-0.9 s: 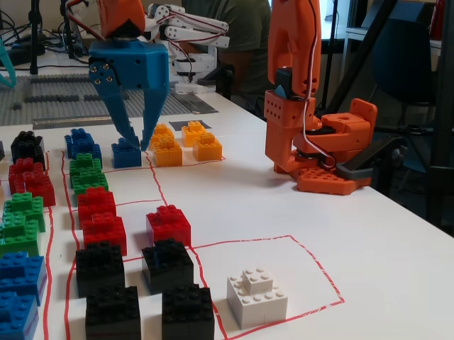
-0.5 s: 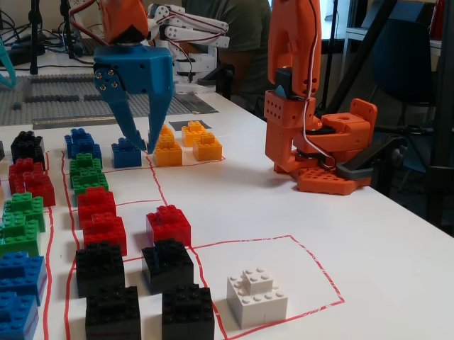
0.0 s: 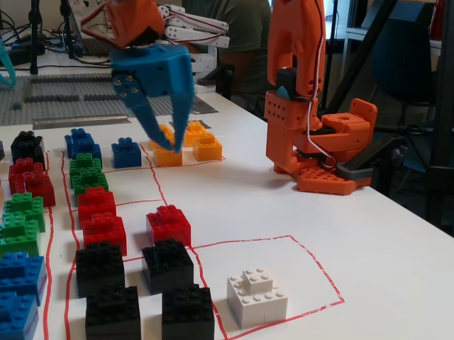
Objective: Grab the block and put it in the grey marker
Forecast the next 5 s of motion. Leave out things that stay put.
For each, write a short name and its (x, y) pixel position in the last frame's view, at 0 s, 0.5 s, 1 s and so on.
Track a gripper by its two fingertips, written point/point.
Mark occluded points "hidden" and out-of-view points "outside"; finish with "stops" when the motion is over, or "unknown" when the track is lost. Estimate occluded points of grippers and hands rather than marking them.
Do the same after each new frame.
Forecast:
white block: (257, 298) (257, 298) (257, 298) (257, 298) (257, 298) (257, 298) (257, 298) (257, 298) (261, 300) (272, 223) (214, 152)
gripper: (175, 154)/(175, 154) (212, 157)/(212, 158) (239, 171)/(239, 171) (258, 203)/(258, 203) (273, 243)/(258, 242) (286, 249)/(241, 249) (287, 281)/(241, 285) (286, 299)/(238, 307) (284, 308)/(254, 314) (288, 253)/(266, 264) (223, 151)/(208, 160)

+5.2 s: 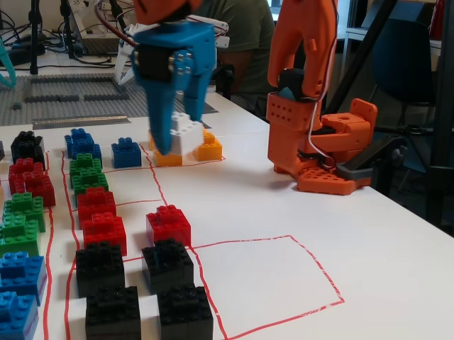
white block: (178, 134) (162, 102) (170, 93) (186, 105) (187, 115) stops
gripper: (195, 142)/(178, 151) (173, 109)/(155, 113) (180, 99)/(165, 100) (195, 108)/(181, 109) (198, 118)/(184, 120) (207, 116)/(181, 119) (209, 101)/(192, 103) (174, 108)/(174, 108) (162, 125)/(162, 125) (165, 132)/(165, 132) (163, 132)/(163, 132)

